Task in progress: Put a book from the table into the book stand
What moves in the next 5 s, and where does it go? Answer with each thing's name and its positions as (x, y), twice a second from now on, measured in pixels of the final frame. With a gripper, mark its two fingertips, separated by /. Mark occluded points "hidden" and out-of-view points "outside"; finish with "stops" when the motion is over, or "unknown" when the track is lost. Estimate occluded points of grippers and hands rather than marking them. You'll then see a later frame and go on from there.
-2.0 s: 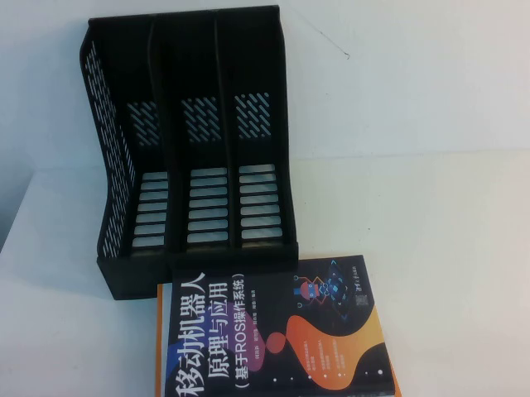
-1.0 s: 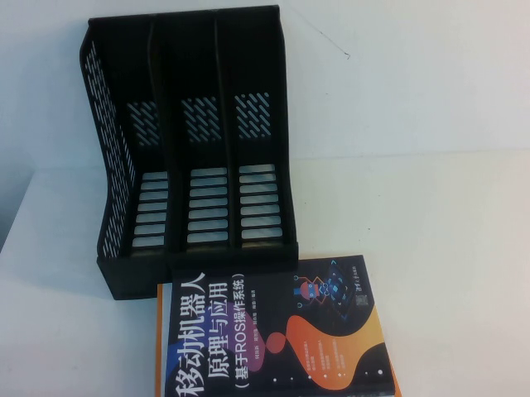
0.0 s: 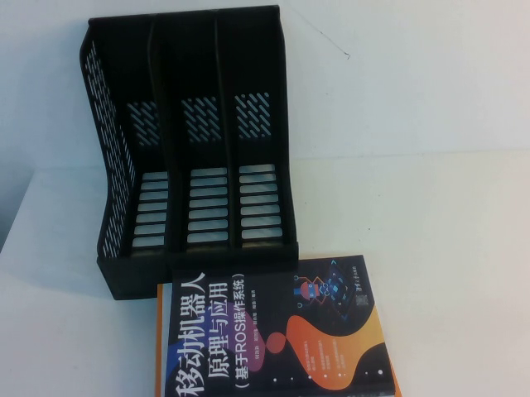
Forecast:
dark book with orange cover design: (272, 329) (272, 329) (272, 329) (272, 329) (272, 329) (265, 330) (233, 335) (222, 334) stops
robot's left gripper: outside outside outside outside (5, 335)/(5, 335) (9, 337)/(9, 337) (11, 344)/(11, 344) (56, 361)/(56, 361) outside (110, 332)/(122, 324) (95, 364)/(124, 338)
robot's right gripper: outside outside outside outside (416, 309)/(417, 309) (384, 327)/(385, 327) (343, 324)/(343, 324) (373, 307)/(373, 306) (489, 267)/(490, 266) outside outside

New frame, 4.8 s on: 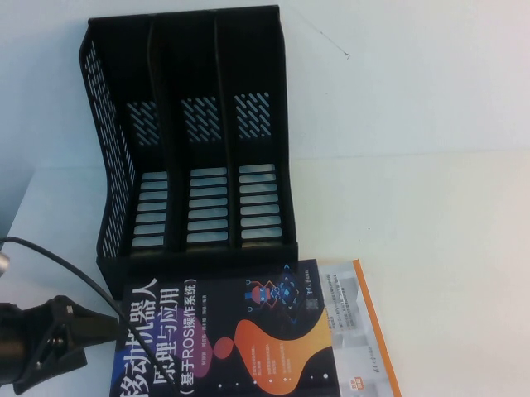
dark book with orange cover design: (222, 334) (222, 334) (224, 333) (226, 325) (193, 265) (114, 110) (53, 75) (47, 102) (52, 120) (71, 134) (93, 147)
robot's left gripper: (87, 356)/(118, 332) (122, 363)/(143, 333) (141, 367)/(153, 343) (151, 344)/(154, 337) (125, 272)/(128, 267) (9, 39)/(17, 33) outside outside outside/(0, 49) (23, 46)/(32, 41) (80, 91)/(92, 89)

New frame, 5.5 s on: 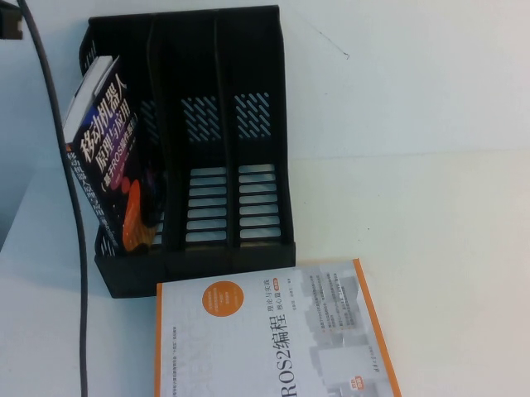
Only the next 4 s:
robot's left gripper: (33, 11)/(38, 12) outside outside outside outside outside outside stops

